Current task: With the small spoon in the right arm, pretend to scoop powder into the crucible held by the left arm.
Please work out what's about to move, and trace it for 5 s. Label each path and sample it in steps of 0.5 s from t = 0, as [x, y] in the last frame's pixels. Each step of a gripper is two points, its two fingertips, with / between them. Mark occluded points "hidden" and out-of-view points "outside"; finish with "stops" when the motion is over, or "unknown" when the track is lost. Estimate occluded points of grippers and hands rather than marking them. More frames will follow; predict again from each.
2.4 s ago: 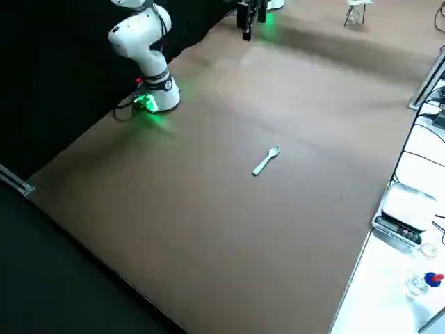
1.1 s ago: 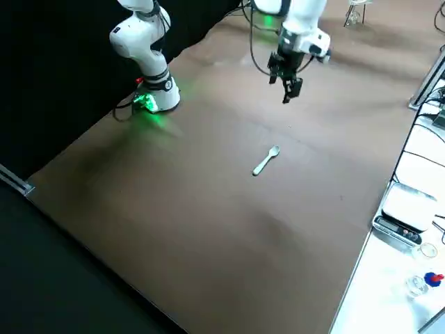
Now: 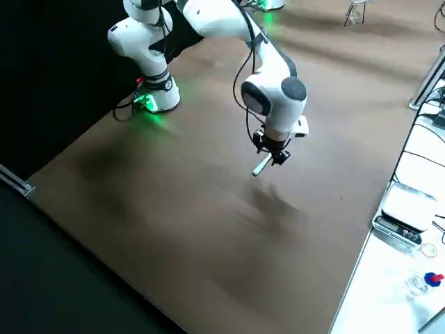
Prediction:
small pale green spoon: [267, 160] [267, 160] [267, 160] [267, 160] [267, 161] [267, 157] [267, 150] [266, 143] [272, 122] [279, 97] [286, 72]
left gripper: [273, 165]/[258, 152] [273, 168]/[257, 156] [272, 171]/[257, 160] [272, 174]/[256, 164] [270, 174]/[259, 168] [269, 169]/[260, 164] [267, 161]/[260, 157] [265, 154]/[260, 150] [270, 130]/[267, 127] [276, 103]/[275, 99] [283, 75]/[283, 71]

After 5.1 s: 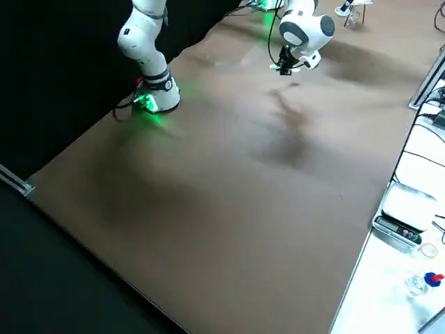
small pale green spoon: [286, 68] [293, 75] [303, 75] [313, 68] [318, 38] [320, 23] [319, 19] [318, 16] [313, 31] [308, 47] [303, 64]
small white crucible: [342, 12] [342, 12] hidden hidden [334, 31] [333, 30] [332, 29] [330, 29] hidden hidden hidden
left gripper: [284, 72]/[284, 67] [288, 78]/[289, 73] [297, 78]/[298, 73] [306, 71]/[307, 66] [311, 41]/[312, 36] [311, 26]/[313, 21] [309, 21]/[311, 17] [306, 16]/[308, 12] [303, 32]/[305, 28] [299, 50]/[301, 45] [296, 68]/[298, 63]
right gripper: [343, 11]/[341, 8] [343, 11]/[341, 8] outside outside [334, 28]/[332, 24] [333, 28]/[331, 24] [332, 28]/[330, 24] [331, 28]/[329, 24] outside outside outside

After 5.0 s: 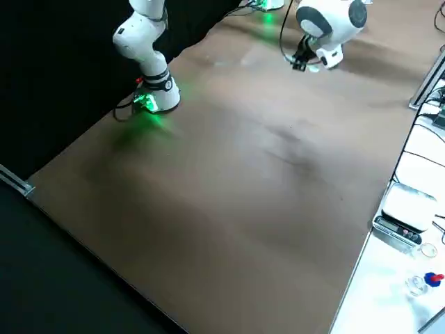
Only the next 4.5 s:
small pale green spoon: [303, 64] [287, 112] [275, 145] [271, 155] [268, 161] stops
left gripper: [296, 68]/[298, 63] [282, 119]/[281, 114] [272, 154]/[268, 149] [268, 166]/[261, 159] [269, 168]/[259, 158] [276, 155]/[265, 139] [280, 125]/[275, 108] [281, 94]/[283, 77] [275, 73]/[281, 56] [270, 52]/[279, 35]

